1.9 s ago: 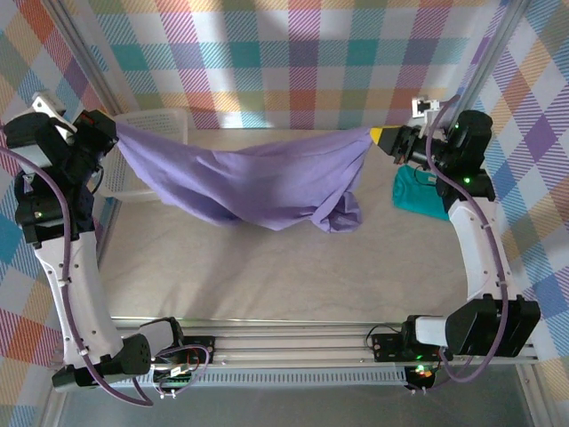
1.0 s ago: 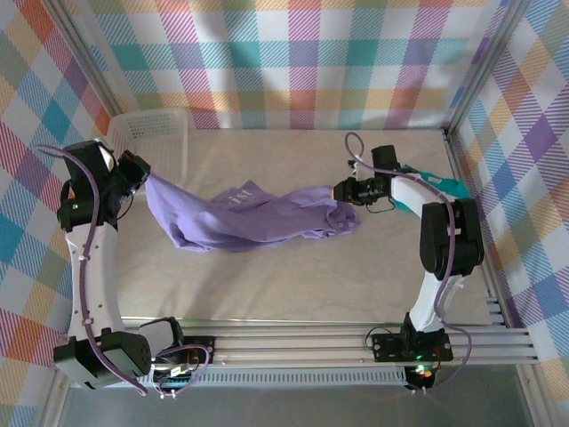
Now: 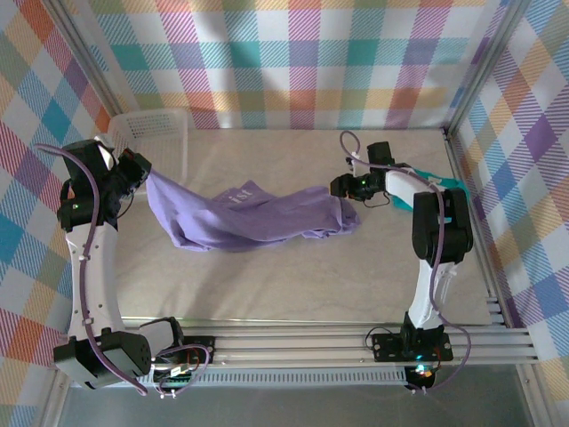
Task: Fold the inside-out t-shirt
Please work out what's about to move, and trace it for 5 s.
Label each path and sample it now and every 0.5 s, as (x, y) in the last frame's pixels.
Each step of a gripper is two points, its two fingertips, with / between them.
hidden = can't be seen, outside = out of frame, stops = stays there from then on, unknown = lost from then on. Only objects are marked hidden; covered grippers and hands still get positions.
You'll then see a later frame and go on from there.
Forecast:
purple t-shirt: (246, 217) (247, 216) (248, 216) (249, 215) (244, 153) (267, 190) (271, 151) (227, 181) (261, 202) (286, 209) (280, 227)
robot's left gripper: (144, 162)/(144, 162) (145, 162)/(145, 162) (145, 162)/(145, 162) (144, 159)/(144, 159) (23, 84)/(23, 84) (78, 70)/(78, 69) (88, 61)/(89, 61) outside (57, 8)/(57, 8) (184, 87)/(198, 82) (199, 122)/(220, 115)
robot's right gripper: (330, 192)/(340, 194) (330, 196)/(334, 197) (329, 196)/(333, 197) (342, 180)/(342, 180) (446, 101)/(446, 101) (425, 89)/(425, 89) (427, 84)/(427, 84) (492, 114)/(492, 114) (460, 62)/(460, 62) (381, 94)/(388, 95) (358, 160)/(373, 159)

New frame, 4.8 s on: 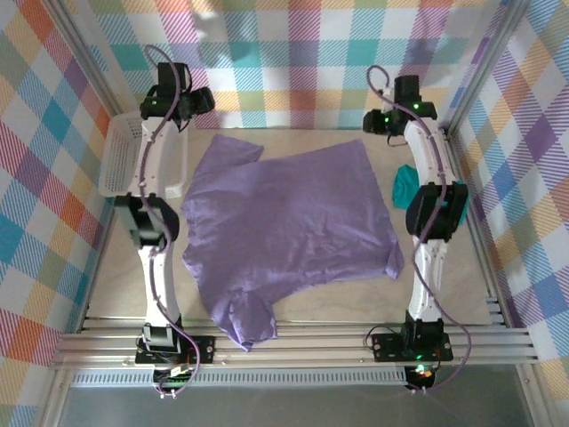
robot's left gripper: (188, 105)/(207, 99) (253, 190)/(274, 188) (342, 261)/(355, 280) (351, 266)/(351, 267) (324, 252)/(324, 252) (327, 256)/(327, 256) (327, 256)/(327, 257) (327, 257)/(327, 257) (327, 257)/(327, 257) (324, 240)/(332, 243) (253, 264)/(269, 264)
robot's right gripper: (366, 125)/(378, 126) (376, 229)/(394, 233) (383, 253)/(398, 259) (376, 240)/(378, 241) (363, 218)/(374, 221) (354, 255)/(369, 256) (356, 244)/(365, 245) (358, 245)/(364, 246) (364, 242)/(364, 242) (373, 215)/(373, 215) (374, 211)/(374, 211)

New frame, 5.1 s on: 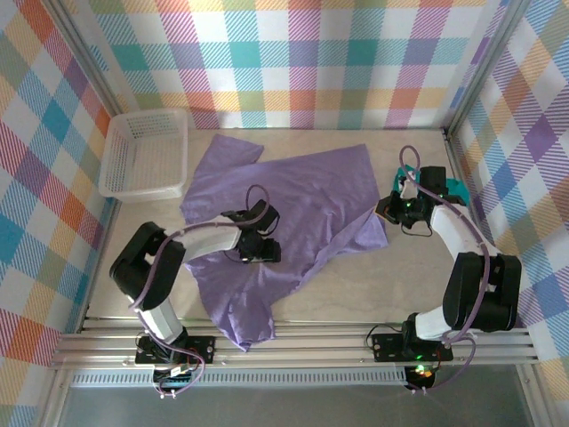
purple t-shirt: (274, 224) (284, 206) (284, 206) (284, 206) (284, 207) (284, 207) (272, 179) (252, 168) (300, 219) (255, 159) (240, 181)
robot's left gripper: (259, 259)/(274, 258) (280, 223)/(294, 222) (268, 281)/(283, 291) (273, 295)/(285, 306) (270, 303)/(280, 311) (272, 303)/(273, 303) (192, 172)/(193, 172) (34, 93)/(35, 93) (172, 74)/(172, 74) (110, 83)/(110, 83) outside
robot's right gripper: (376, 210)/(376, 210) (384, 201)/(384, 201) (380, 205)/(380, 205) (378, 207)/(378, 207) (378, 208)/(378, 208) (378, 208)/(378, 208) (412, 140)/(412, 140) (489, 113)/(489, 113) (422, 92)/(422, 92) (439, 82)/(439, 82) (501, 113)/(501, 113)

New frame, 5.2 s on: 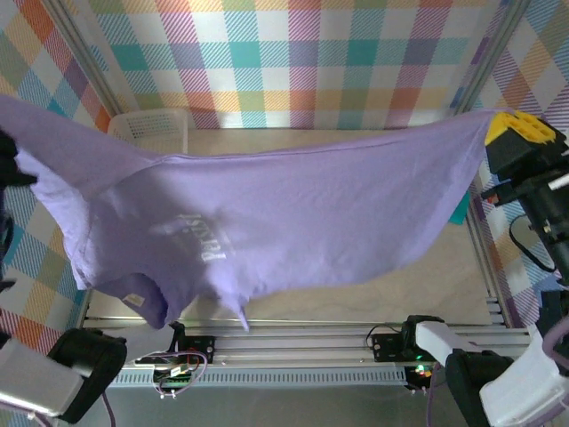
purple t-shirt: (242, 212) (298, 225) (288, 225) (288, 225) (288, 225) (285, 222) (283, 218) (286, 213) (288, 211) (288, 211) (289, 205)
robot's left gripper: outside (175, 63)/(175, 63) (216, 124)/(232, 123) (201, 147)/(221, 142) (232, 216)/(251, 212) (235, 218)/(254, 214) (218, 257)/(239, 253) (239, 238)/(258, 235) (257, 292)/(276, 300) (256, 323)/(270, 330) (265, 321)/(265, 321)
robot's right gripper: (501, 109)/(501, 109) (412, 84)/(412, 84) (366, 129)/(374, 130) (371, 183)/(386, 186) (394, 260)/(408, 269) (395, 274)/(402, 279) (392, 224)/(392, 224) (405, 196)/(405, 196) (401, 194)/(401, 194) stops

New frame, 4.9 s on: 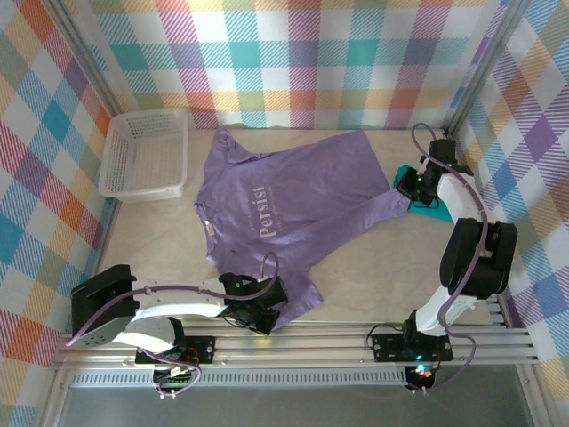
purple t-shirt: (288, 211) (292, 183) (289, 190) (282, 199) (258, 177) (235, 156) (262, 205) (295, 217) (286, 223) stops
robot's left gripper: (266, 326)/(267, 326) (220, 202)/(220, 202) (78, 122)/(79, 122) (138, 76)/(139, 76) (144, 73)/(145, 73) (35, 117)/(35, 117) (80, 47)/(80, 47) (201, 101)/(203, 101) (215, 140)/(232, 138) (212, 201)/(231, 195) (227, 222)/(246, 216)
robot's right gripper: (402, 191)/(402, 191) (402, 186)/(402, 186) (469, 122)/(469, 122) (457, 105)/(457, 105) (434, 99)/(434, 99) (480, 113)/(480, 113) (473, 87)/(473, 87) (382, 109)/(383, 110) (360, 152)/(372, 155) (361, 227)/(376, 231) (373, 240)/(388, 248)

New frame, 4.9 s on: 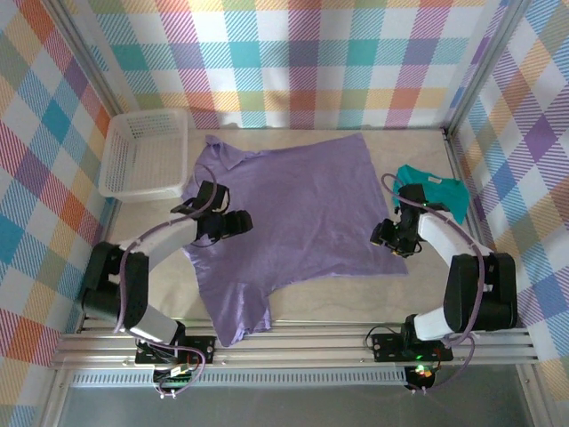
purple t-shirt: (286, 223) (286, 223) (286, 223) (286, 223) (284, 223) (284, 222) (284, 222) (284, 222) (282, 218) (281, 214) (282, 207)
robot's left gripper: (227, 231)/(247, 225) (228, 216)/(248, 210) (234, 217)/(253, 211) (226, 235)/(246, 230) (209, 304)/(227, 300) (211, 331)/(225, 327) (216, 331)/(228, 328) (218, 329)/(228, 326) (219, 330)/(226, 328) (225, 312)/(225, 312) (209, 253)/(209, 253)
robot's right gripper: (375, 242)/(391, 250) (393, 248)/(408, 257) (396, 268)/(407, 275) (399, 265)/(399, 265) (396, 255)/(396, 255) (391, 250)/(391, 250) (392, 249)/(392, 249) (391, 249)/(391, 249) (391, 249)/(391, 249) (393, 241)/(393, 241) (390, 216)/(390, 216)

